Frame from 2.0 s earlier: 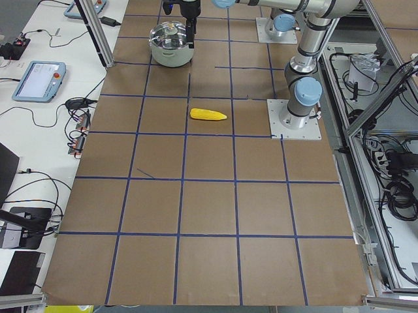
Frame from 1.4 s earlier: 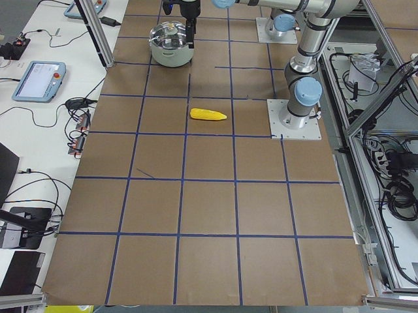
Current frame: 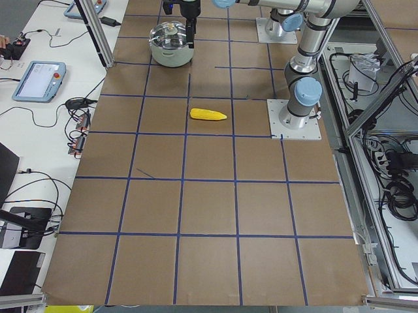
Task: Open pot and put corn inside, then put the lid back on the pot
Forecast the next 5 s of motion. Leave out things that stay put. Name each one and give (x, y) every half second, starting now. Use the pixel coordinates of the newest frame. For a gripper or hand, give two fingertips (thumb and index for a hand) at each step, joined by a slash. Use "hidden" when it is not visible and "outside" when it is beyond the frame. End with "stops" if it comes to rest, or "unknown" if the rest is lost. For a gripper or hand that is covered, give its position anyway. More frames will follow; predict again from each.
robot's left gripper: (192, 48)/(194, 35) (192, 48)/(194, 35) (192, 48)/(194, 35) (192, 48)/(193, 35) (192, 48)/(193, 35) (192, 48)/(193, 35) (192, 48)/(193, 35) (192, 48)/(193, 35) (192, 48)/(193, 34) (191, 49)/(193, 35) (195, 75)/(197, 61)
robot's right gripper: (170, 16)/(169, 7) (171, 23)/(170, 14) (170, 28)/(169, 19) (168, 32)/(166, 23) (168, 35)/(167, 27) (169, 35)/(167, 27) (170, 35)/(168, 28) (170, 35)/(168, 28) (170, 34)/(169, 29) (167, 27)/(166, 22) outside

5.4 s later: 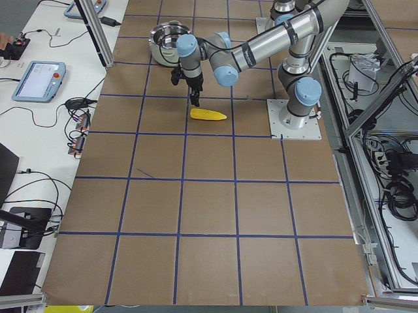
yellow corn cob: (208, 115) (208, 115) (204, 109) (190, 90) (177, 70) (168, 52) (164, 36) (165, 36) (168, 41) (170, 44) (169, 45)
human hand: (12, 39)/(5, 49) (14, 40)/(5, 49) (14, 40)/(6, 50) outside outside outside (8, 38)/(10, 41) stops
robot's left gripper: (198, 105)/(201, 90) (200, 122)/(204, 108) (202, 121)/(204, 112) (196, 109)/(197, 103) (176, 81)/(178, 75) (159, 53)/(161, 47) (156, 37)/(157, 33) (162, 39)/(163, 35) (163, 42)/(164, 38) (161, 43)/(164, 32) (158, 41)/(160, 29)

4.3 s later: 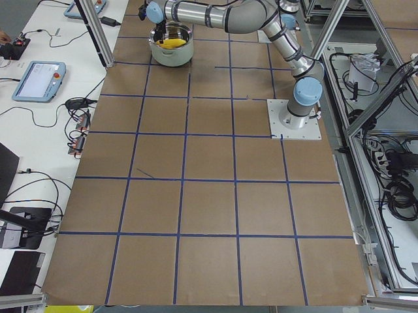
glass pot lid: hidden hidden hidden hidden (176, 18) (172, 25) (170, 29) (169, 31) stops
robot's left gripper: (162, 44)/(164, 35) (160, 40)/(162, 29) (158, 41)/(160, 29) (173, 39)/(176, 26) (192, 41)/(194, 27) (201, 49)/(202, 36) (201, 52)/(202, 39) (196, 52)/(197, 39) stops
robot's right gripper: outside outside outside (183, 5)/(182, 0) (174, 19)/(173, 14) (169, 25)/(169, 20) (166, 28)/(165, 23) (165, 30)/(165, 26) stops

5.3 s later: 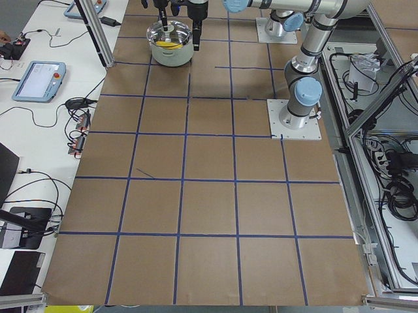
robot's right gripper: (167, 32)/(166, 27) (167, 32)/(166, 27) (167, 32)/(166, 27) (168, 32)/(167, 27) (169, 32)/(168, 27) (170, 33)/(168, 29) (170, 35)/(169, 30) (169, 33)/(168, 28) (169, 33)/(168, 28) (168, 32)/(166, 23) (166, 28)/(164, 19)

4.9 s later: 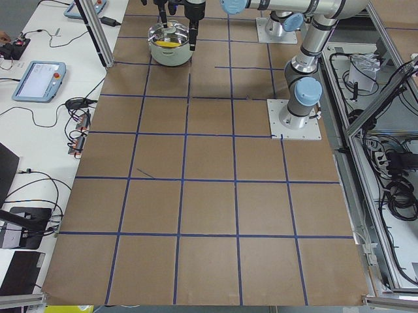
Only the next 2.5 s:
human hand: (8, 38)/(10, 41) (10, 39)/(9, 45) (12, 40)/(7, 49) (15, 41)/(7, 51) (19, 42)/(7, 52) (15, 38)/(10, 46)
robot's right gripper: (166, 29)/(165, 20) (165, 21)/(164, 11) outside outside outside outside

